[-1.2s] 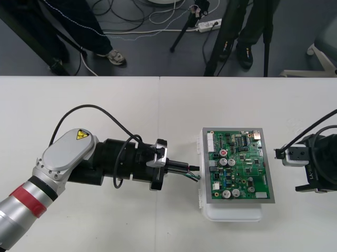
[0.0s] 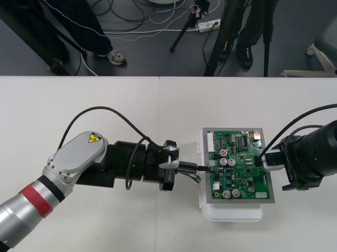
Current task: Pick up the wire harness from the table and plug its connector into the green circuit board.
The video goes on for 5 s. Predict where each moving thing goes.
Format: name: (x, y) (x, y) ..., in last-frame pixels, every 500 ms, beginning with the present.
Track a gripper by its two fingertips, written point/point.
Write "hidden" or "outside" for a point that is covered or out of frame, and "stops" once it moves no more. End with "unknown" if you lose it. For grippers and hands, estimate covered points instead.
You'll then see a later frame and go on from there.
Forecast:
robot's left gripper: (193, 173)/(193, 172) (194, 174)/(194, 174) (196, 174)/(196, 173) (197, 174)/(197, 173) (199, 174)/(200, 173) (199, 174)/(199, 173) (192, 181)/(193, 162) (157, 186)/(158, 151) (122, 177)/(120, 141) (75, 172)/(75, 133) (44, 180)/(54, 137)
robot's right gripper: (283, 183)/(274, 150) (274, 180)/(266, 148) (272, 180)/(264, 147) (272, 180)/(264, 147) (272, 180)/(264, 147) (273, 179)/(264, 147) (272, 179)/(264, 146) (274, 178)/(266, 145) (306, 174)/(300, 139) (318, 169)/(313, 133) (331, 171)/(318, 130)

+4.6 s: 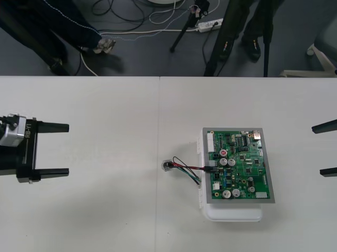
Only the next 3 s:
robot's left gripper: (66, 171)/(67, 133) (40, 183)/(52, 139) (28, 188)/(45, 141) (26, 193)/(46, 145) stops
robot's right gripper: (319, 168)/(312, 131) (334, 173)/(320, 130) outside/(331, 139) stops

